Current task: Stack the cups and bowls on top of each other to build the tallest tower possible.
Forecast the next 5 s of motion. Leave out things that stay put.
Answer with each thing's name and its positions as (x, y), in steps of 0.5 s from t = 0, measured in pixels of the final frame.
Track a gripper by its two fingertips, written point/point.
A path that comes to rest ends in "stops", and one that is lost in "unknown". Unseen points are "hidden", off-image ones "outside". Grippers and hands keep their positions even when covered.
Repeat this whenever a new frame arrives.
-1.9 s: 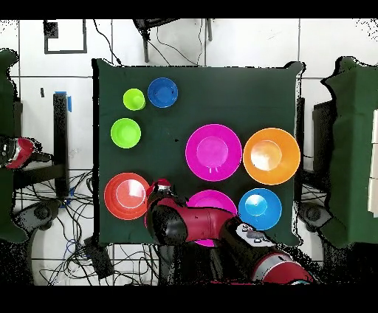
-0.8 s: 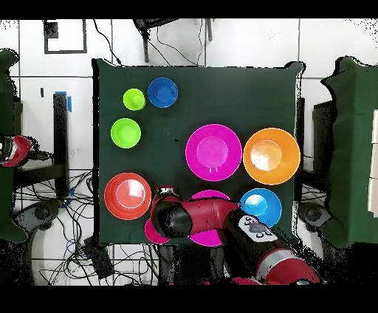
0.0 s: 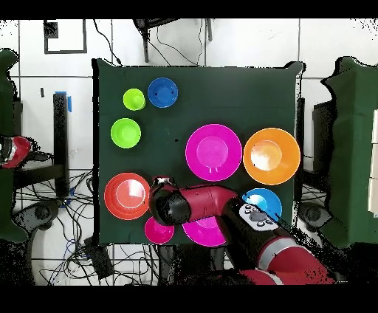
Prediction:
small red cup: hidden (162, 188) (161, 178) (159, 167) (159, 165) (160, 162) (161, 162) (163, 162) hidden hidden (162, 158)
gripper: (159, 186)/(159, 186) (160, 180)/(160, 180) (160, 165)/(160, 165) (158, 157)/(158, 157) (160, 153)/(160, 153) (161, 155)/(161, 155) (164, 157)/(164, 157) (169, 155)/(169, 155) (175, 164)/(174, 153) (180, 166)/(179, 155) (177, 162)/(176, 151)

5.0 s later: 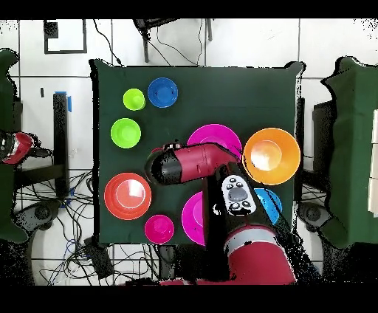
gripper: (177, 162)/(176, 151) (167, 163)/(166, 152) (172, 163)/(171, 152) (182, 166)/(182, 154) (179, 176)/(179, 164) (180, 191)/(180, 179) (182, 191)/(183, 179) (180, 191)/(180, 180) (181, 189)/(181, 177) (177, 189)/(177, 177) (174, 187)/(174, 175)

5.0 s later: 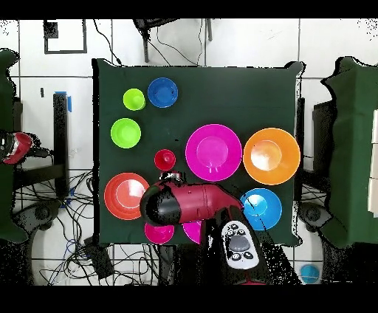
red-orange bowl: (128, 196) (128, 196) (128, 196) (128, 196) (128, 196) (128, 196) (128, 196) (128, 196) (128, 193) (128, 188) (128, 187)
gripper: (174, 187)/(174, 175) (173, 182)/(173, 170) (164, 173)/(164, 161) (155, 165)/(156, 154) (148, 158)/(149, 146) (141, 165)/(143, 154) (134, 170)/(137, 159) (129, 174)/(133, 164) (135, 179)/(139, 170) stops

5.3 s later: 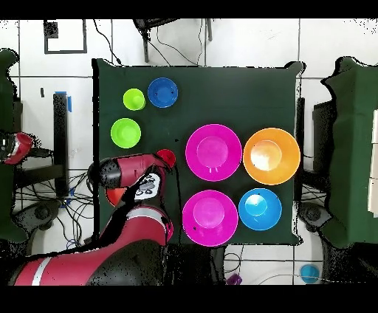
red-orange bowl: (128, 187) (127, 190) (127, 195) (127, 196) (127, 194) (127, 188) (132, 177) (137, 163) (142, 150) (155, 145) (163, 149)
gripper: (137, 178)/(141, 169) (137, 177)/(139, 173) (137, 181)/(137, 180) (136, 182)/(137, 181) (136, 181)/(136, 181) (138, 174)/(138, 174) (143, 165)/(143, 165) (150, 148)/(150, 148) (155, 135)/(155, 135) (170, 128)/(170, 128) (180, 134)/(180, 134)

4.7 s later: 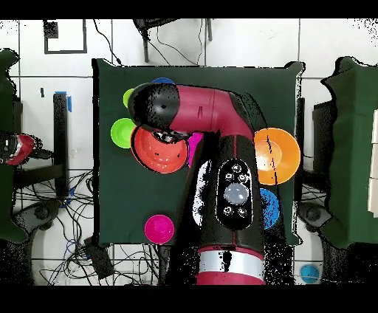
red-orange bowl: (160, 145) (164, 151) (161, 148) (162, 144) (165, 141) (167, 146) (166, 155) (173, 152) (180, 145) (178, 149) (175, 151)
gripper: (176, 129)/(176, 129) (181, 134)/(181, 134) (179, 131)/(179, 131) (179, 127)/(179, 127) (182, 123)/(182, 123) (186, 128)/(186, 128) (185, 139)/(185, 139) (192, 137)/(192, 137) (194, 133)/(194, 133) (193, 139)/(193, 139) (190, 140)/(190, 140)

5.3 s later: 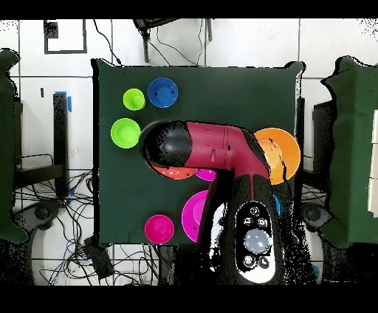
red-orange bowl: (174, 151) (173, 150) (168, 151) (158, 155) (150, 172) (143, 187) (142, 181) (146, 168) (147, 158) (141, 155) (145, 156)
gripper: (187, 139)/(187, 139) (186, 138)/(186, 138) (183, 138)/(183, 138) (172, 140)/(172, 140) (165, 157)/(165, 157) (160, 169)/(160, 169) (158, 165)/(158, 165) (164, 152)/(164, 152) (163, 142)/(163, 142) (158, 139)/(158, 139) (160, 140)/(160, 140)

